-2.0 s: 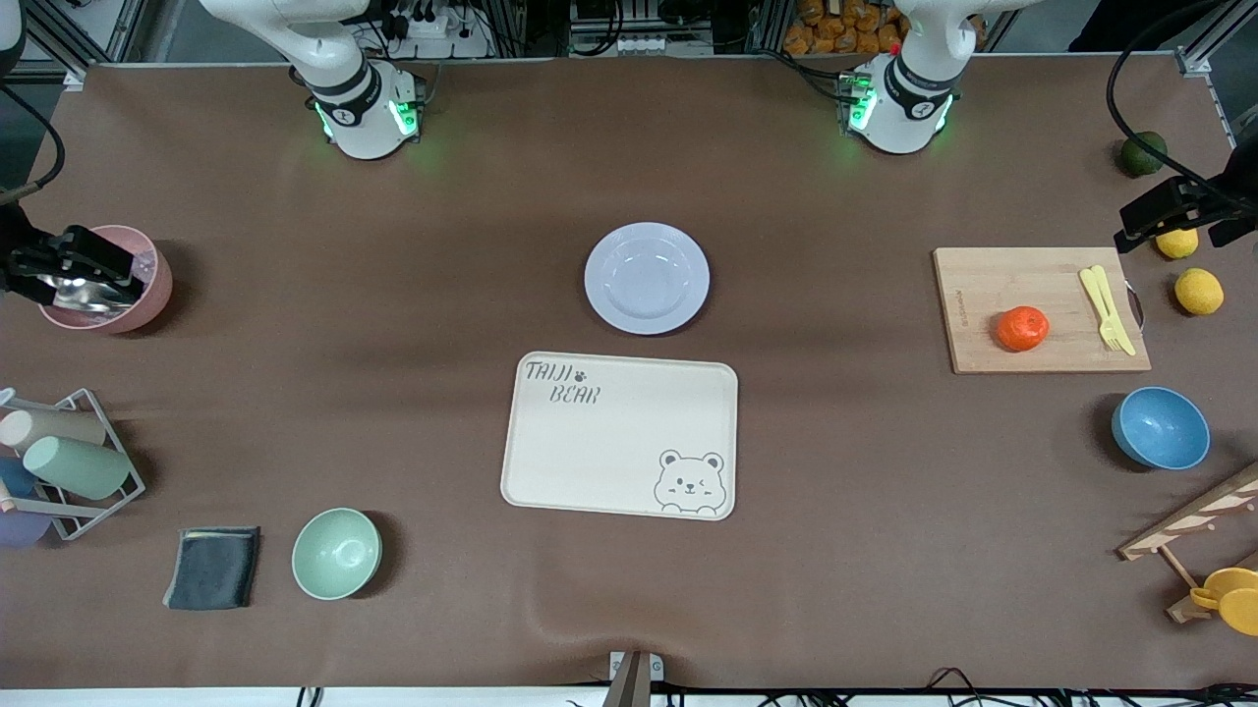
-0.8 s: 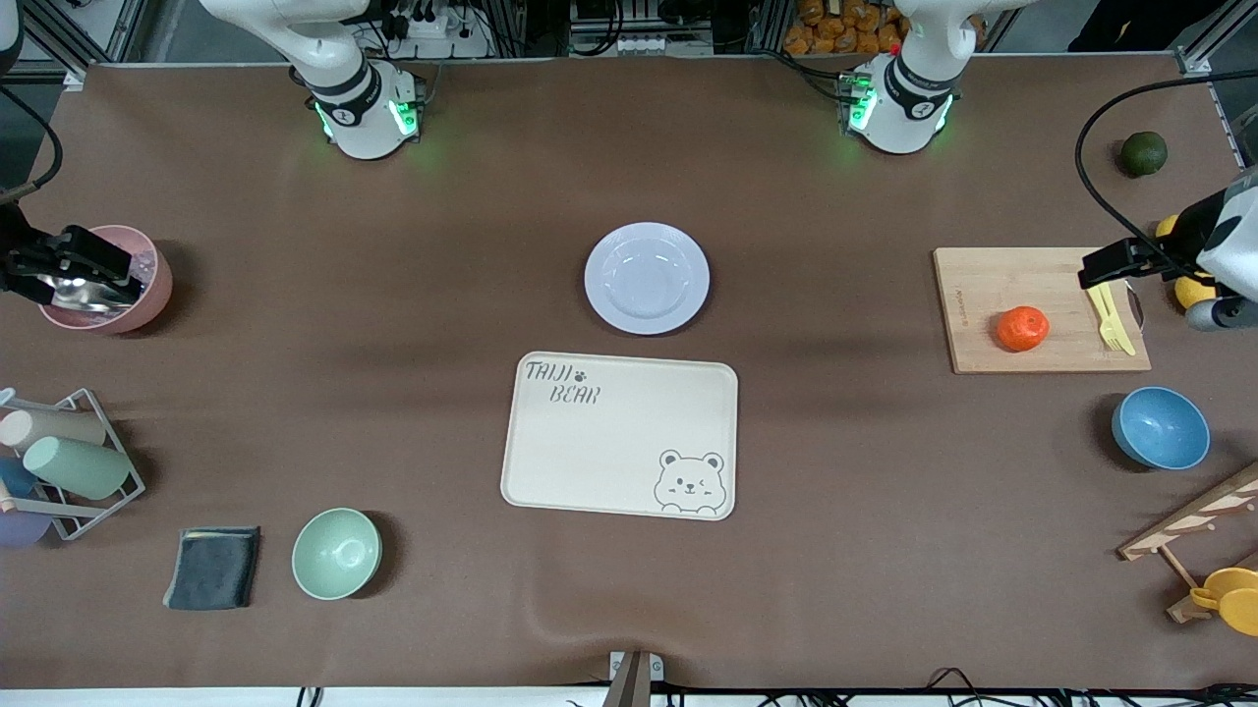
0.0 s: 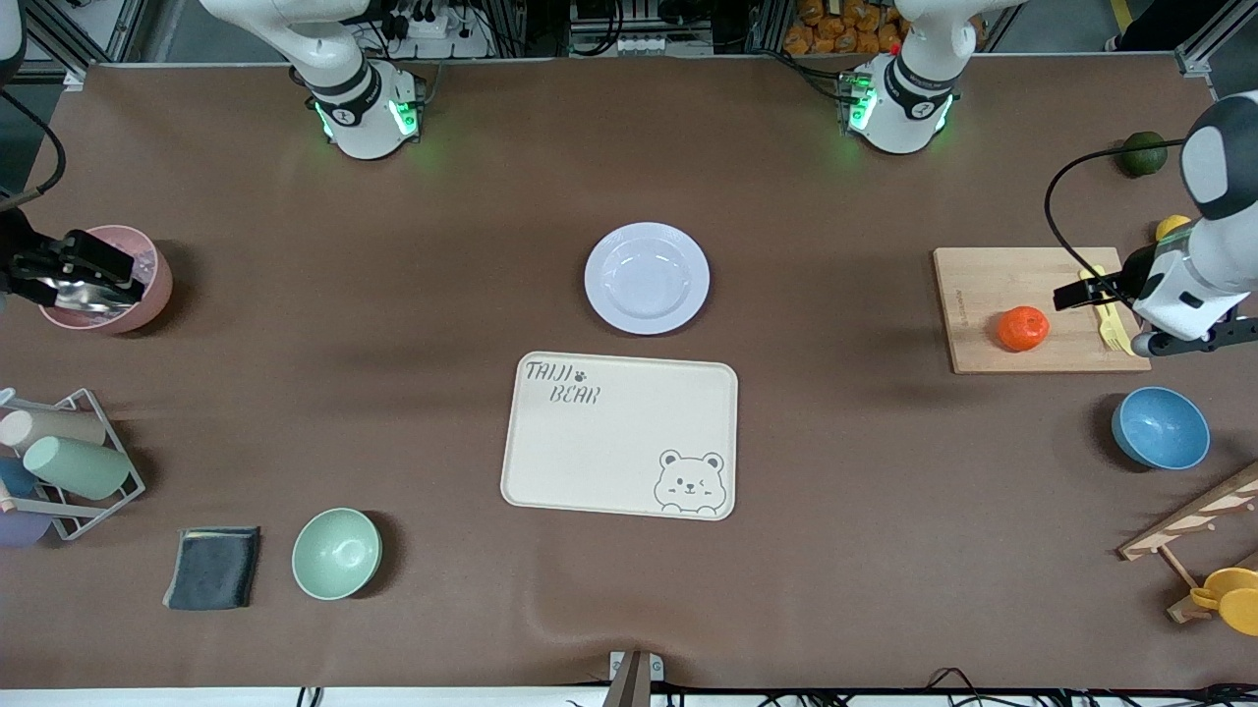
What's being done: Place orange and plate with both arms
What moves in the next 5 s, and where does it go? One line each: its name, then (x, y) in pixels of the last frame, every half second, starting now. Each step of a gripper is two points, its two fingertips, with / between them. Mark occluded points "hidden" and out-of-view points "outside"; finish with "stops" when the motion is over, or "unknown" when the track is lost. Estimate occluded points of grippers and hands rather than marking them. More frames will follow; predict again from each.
orange: (1022, 328) (1022, 328) (1022, 328) (1022, 328) (1022, 328) (1026, 328) (995, 340) (891, 329) (755, 297) (700, 281) hidden
robot's left gripper: (1060, 305)/(1123, 293) (1035, 311)/(1087, 299) (1021, 324)/(1071, 313) (1009, 331)/(1057, 319) (1005, 330)/(1052, 318) (1007, 330)/(1042, 321) (993, 344)/(1031, 339) (867, 333)/(909, 327) (728, 300)/(767, 288) (643, 273)/(678, 258) (630, 279)/(662, 264)
robot's right gripper: (57, 299)/(138, 294) (74, 306)/(152, 299) (112, 308)/(183, 300) (163, 311)/(220, 301) (202, 318)/(256, 309) (243, 318)/(289, 311) (280, 321)/(320, 315) (330, 319)/(359, 317) (352, 308)/(377, 303) (389, 310)/(413, 301) (440, 314)/(465, 305)

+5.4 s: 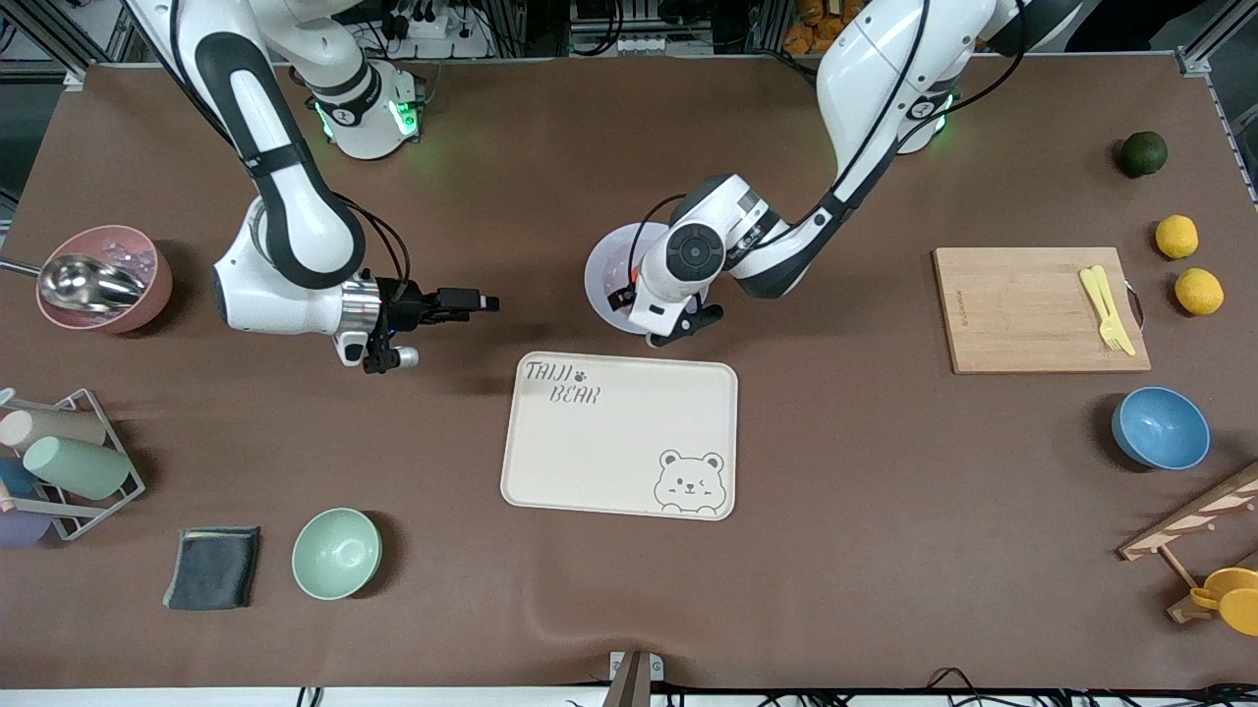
orange: hidden hidden hidden (649, 285) (649, 285) (649, 285) (661, 293) (671, 298) (682, 301) (673, 334) (656, 378)
pale lavender plate: (647, 277) (647, 277) (647, 277) (647, 277) (647, 277) (647, 277) (655, 277) (663, 281) (670, 285) (660, 317) (644, 358)
robot's left gripper: (624, 300)/(667, 280) (688, 347)/(736, 318) (868, 392)/(919, 355) (1014, 361)/(1082, 335) (1062, 329)/(1141, 308) (1099, 290)/(1184, 277) (1092, 280)/(1176, 270) (1092, 280)/(1176, 269) (1089, 279)/(1173, 270) (1080, 284)/(1163, 276) (1075, 288)/(1158, 280)
robot's right gripper: (470, 314)/(498, 304) (509, 312)/(535, 301) (540, 311)/(560, 299) (565, 306)/(584, 295) (584, 298)/(602, 288) (590, 297)/(607, 289) (605, 293)/(607, 292) (610, 303)/(611, 302) (621, 305)/(622, 305) (609, 322)/(609, 322) (583, 381)/(584, 381)

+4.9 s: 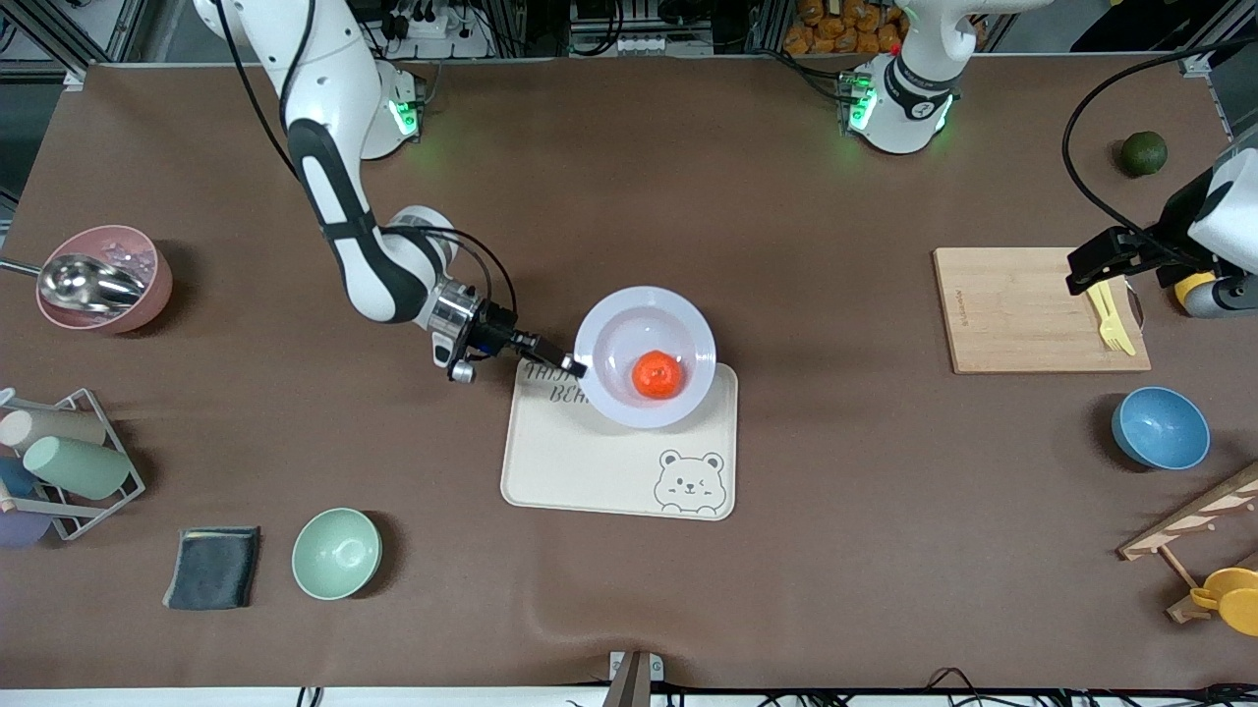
orange: (657, 375) (651, 391) (645, 407) stops
pale lavender plate: (645, 355) (639, 373) (633, 391) (629, 405) stops
robot's right gripper: (587, 371)/(588, 371) (568, 413)/(568, 412) (574, 417)/(574, 416) (571, 421)/(577, 417) (558, 420)/(572, 419) (544, 407)/(562, 414) (489, 403)/(518, 412) (438, 399)/(468, 406) (368, 406)/(401, 414) (242, 414)/(285, 416) (128, 367)/(184, 362)

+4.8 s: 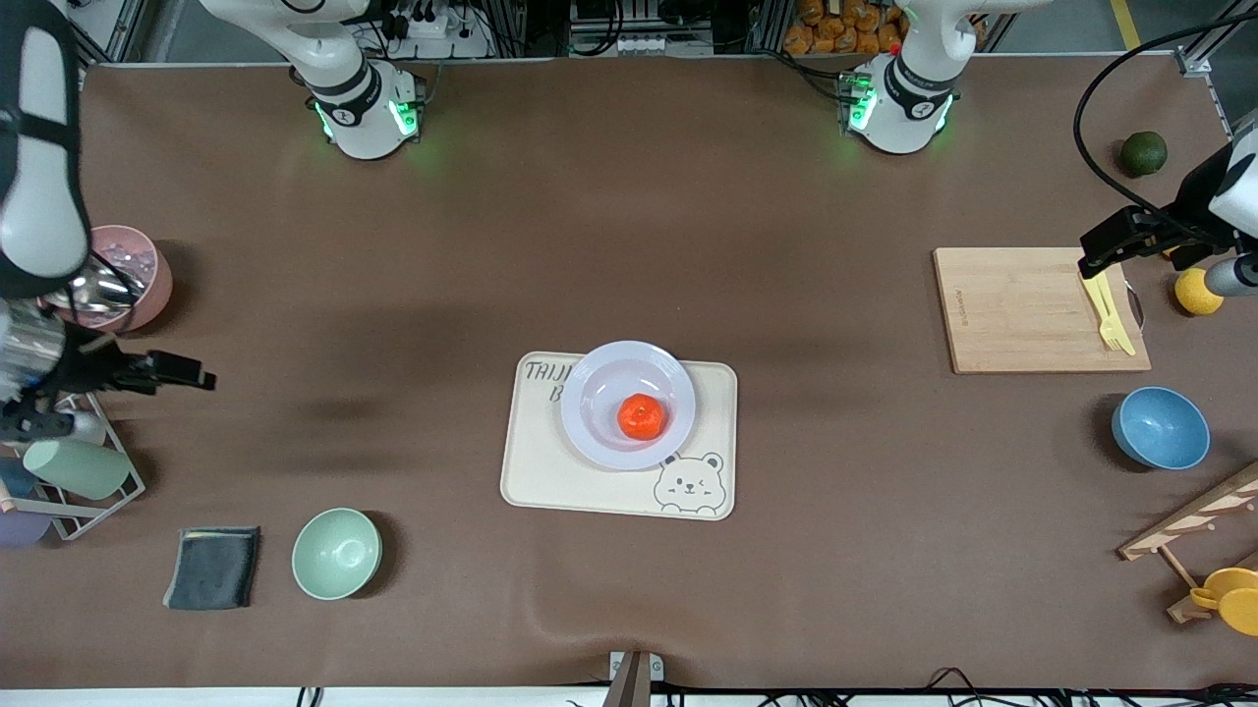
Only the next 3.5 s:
robot's left gripper: (1087, 271)/(1172, 262) (1090, 268)/(1176, 259) (1095, 263)/(1181, 254) (1104, 254)/(1192, 249) (1098, 240)/(1185, 237) (1100, 234)/(1188, 231) (1099, 240)/(1186, 236) (1100, 246)/(1188, 243)
robot's right gripper: (158, 390)/(213, 385) (68, 327)/(132, 321) (62, 306)/(131, 302) (82, 308)/(152, 303) (89, 309)/(161, 303) (64, 306)/(141, 301) stops

